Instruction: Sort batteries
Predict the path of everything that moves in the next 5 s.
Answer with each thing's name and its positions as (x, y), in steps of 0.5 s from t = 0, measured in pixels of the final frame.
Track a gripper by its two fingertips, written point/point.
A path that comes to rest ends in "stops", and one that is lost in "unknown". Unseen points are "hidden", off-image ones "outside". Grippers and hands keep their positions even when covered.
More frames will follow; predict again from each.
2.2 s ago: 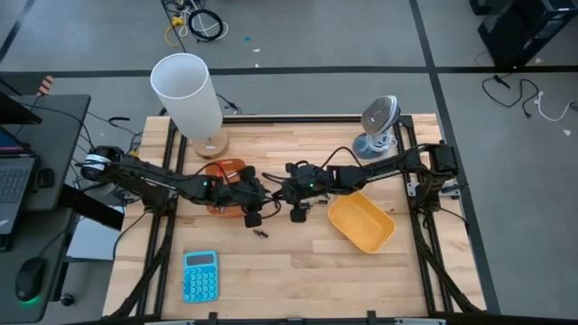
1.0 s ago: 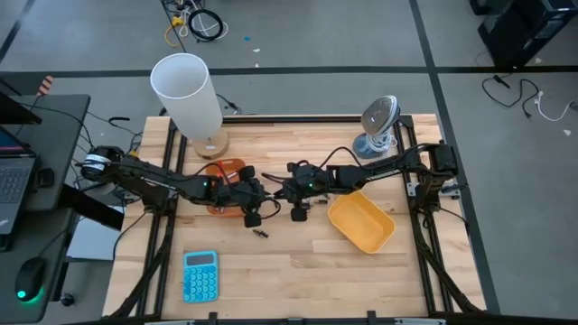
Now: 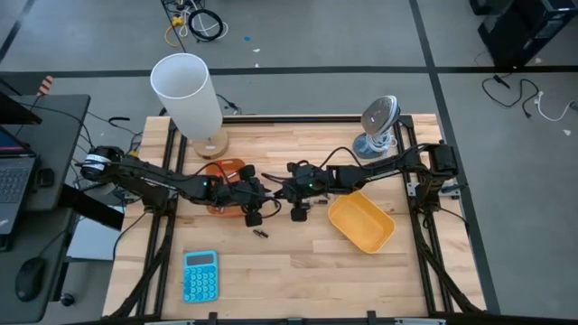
robot's left gripper: (271, 191)/(272, 197) (271, 194)/(271, 195) (270, 196)/(270, 197) (246, 200)/(246, 201) (218, 185)/(218, 186) (219, 182)/(219, 183) (217, 177)/(217, 178) (217, 175)/(217, 175) (216, 175)/(217, 176) (217, 177)/(217, 178) (220, 179)/(220, 180)
robot's right gripper: (275, 197)/(275, 197) (275, 197)/(275, 197) (280, 201)/(279, 194) (296, 194)/(296, 187) (304, 190)/(303, 183) (303, 187)/(302, 180) (303, 187)/(302, 180) (303, 186)/(302, 180) (302, 186)/(301, 179) stops

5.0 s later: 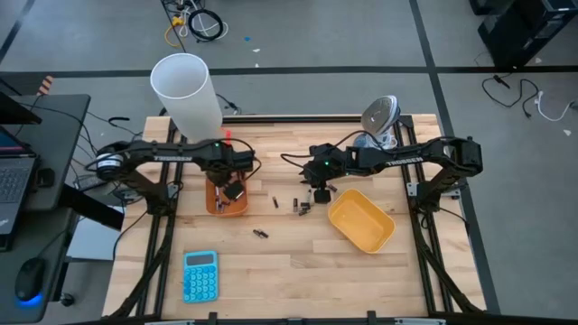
robot's left gripper: (220, 179)/(220, 180) (220, 177)/(221, 179) (219, 175)/(222, 179) (225, 170)/(229, 174) (242, 154)/(244, 159) (261, 153)/(263, 159) (266, 157)/(268, 163) (256, 160)/(258, 165) (255, 169)/(257, 174) stops
robot's right gripper: (300, 182)/(300, 176) (300, 182)/(300, 176) (300, 182)/(300, 176) (301, 178)/(301, 172) (304, 182)/(304, 176) (306, 190)/(305, 184) (298, 193)/(296, 187) (301, 196)/(298, 191) (309, 194)/(306, 189) stops

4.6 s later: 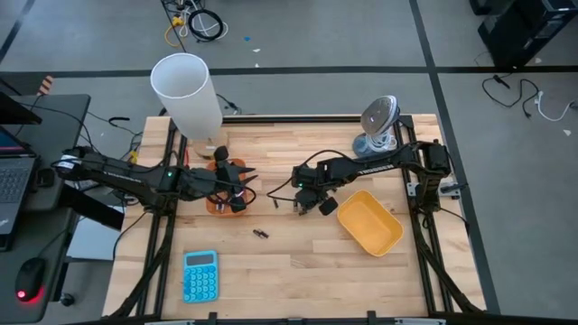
battery: hidden hidden hidden hidden hidden hidden hidden hidden hidden (286, 193) (273, 189)
robot's left gripper: (255, 170)/(257, 175) (255, 170)/(257, 175) (255, 170)/(257, 175) (255, 170)/(257, 175) (255, 170)/(257, 175) (255, 170)/(257, 175) (255, 170)/(257, 176) (255, 170)/(257, 176) (255, 170)/(257, 176) (259, 178)/(260, 183) (258, 182)/(259, 188)
robot's right gripper: (308, 197)/(304, 192) (309, 198)/(305, 193) (309, 199)/(304, 193) (309, 200)/(304, 194) (307, 198)/(302, 192) (305, 196)/(303, 193) (306, 198)/(303, 194) (304, 196)/(304, 195) (300, 191)/(300, 191) (286, 196)/(286, 196) (273, 189)/(273, 189)

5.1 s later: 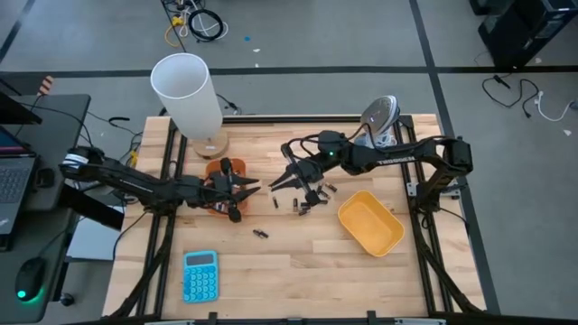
robot's left gripper: (259, 181)/(260, 187) (263, 180)/(265, 189) (272, 178)/(274, 188) (271, 177)/(273, 187) (271, 178)/(273, 185) (272, 181)/(272, 183) (272, 181)/(272, 183) (273, 183)/(273, 186) (263, 179)/(264, 181) (246, 184)/(248, 186) (227, 198)/(228, 199)
robot's right gripper: (271, 189)/(271, 189) (266, 182)/(266, 182) (265, 181)/(265, 181) (265, 181)/(265, 181) (265, 182)/(265, 182) (265, 183)/(265, 181) (266, 181)/(265, 175) (282, 168)/(281, 163) (295, 164)/(295, 159) stops

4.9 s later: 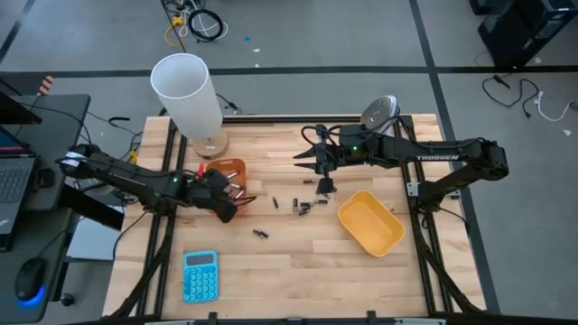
robot's left gripper: (228, 195)/(230, 196) (219, 204)/(220, 205) (215, 203)/(216, 205) stops

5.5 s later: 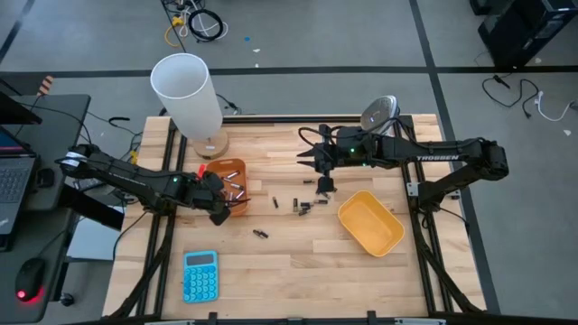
robot's left gripper: (217, 198)/(220, 201) (234, 192)/(236, 196) (241, 174)/(243, 179) stops
robot's right gripper: (298, 162)/(298, 158) (303, 169)/(304, 164) (301, 194)/(301, 189) (310, 204)/(310, 199) (311, 208)/(310, 201) (311, 209)/(311, 202) (311, 208)/(310, 203) (309, 202)/(308, 200) (308, 200)/(308, 199) (326, 192)/(326, 191) (349, 204)/(350, 203)

